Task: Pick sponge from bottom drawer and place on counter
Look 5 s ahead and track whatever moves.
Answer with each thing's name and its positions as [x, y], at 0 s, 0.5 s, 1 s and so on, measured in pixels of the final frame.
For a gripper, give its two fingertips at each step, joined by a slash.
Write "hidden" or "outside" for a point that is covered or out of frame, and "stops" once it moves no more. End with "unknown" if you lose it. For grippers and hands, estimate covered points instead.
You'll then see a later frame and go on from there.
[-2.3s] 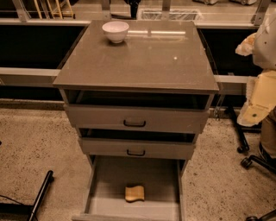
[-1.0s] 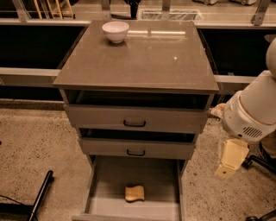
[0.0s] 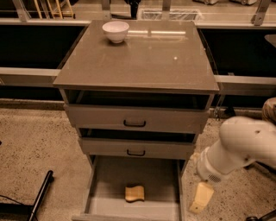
robot gripper: [191, 157]/[191, 211] [187, 160]/[186, 212] [182, 161]/[180, 208] [173, 163]/[167, 205] [167, 167]/[160, 208] [161, 170]/[158, 207] [152, 178]/[151, 214] [143, 184]/[142, 219] [143, 181]/[140, 219] [142, 178]/[139, 216] [142, 172]/[139, 207]

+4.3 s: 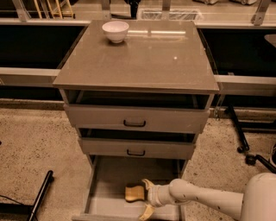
yellow sponge: [135, 193] [135, 193] [135, 193] [135, 193] [134, 192] [135, 190] [141, 186] [150, 178] [155, 172] [154, 174] [149, 180]
robot gripper: [142, 180]/[139, 219] [142, 174]/[139, 210] [141, 173]/[139, 207] [140, 174]/[139, 207] [138, 178]/[137, 202] [138, 181]/[137, 196] [143, 177]/[143, 192] [152, 169]/[152, 185] [157, 164]/[157, 180] [155, 164]/[156, 181] [149, 170]/[154, 186]

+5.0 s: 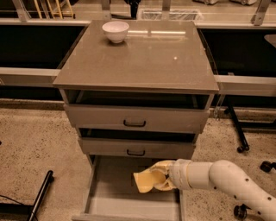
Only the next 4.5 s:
yellow sponge: [149, 180] [148, 178] [142, 164] [135, 138] [133, 102] [142, 87] [138, 85] [136, 83] [135, 80] [135, 77]
robot gripper: [149, 170]/[154, 186] [148, 168]/[153, 185] [143, 152]/[148, 170] [136, 125]/[143, 145] [133, 90]/[141, 111] [143, 74]/[149, 94] [140, 73]/[143, 91] [140, 66]/[142, 88] [147, 49]/[146, 84] [154, 32]/[150, 79]

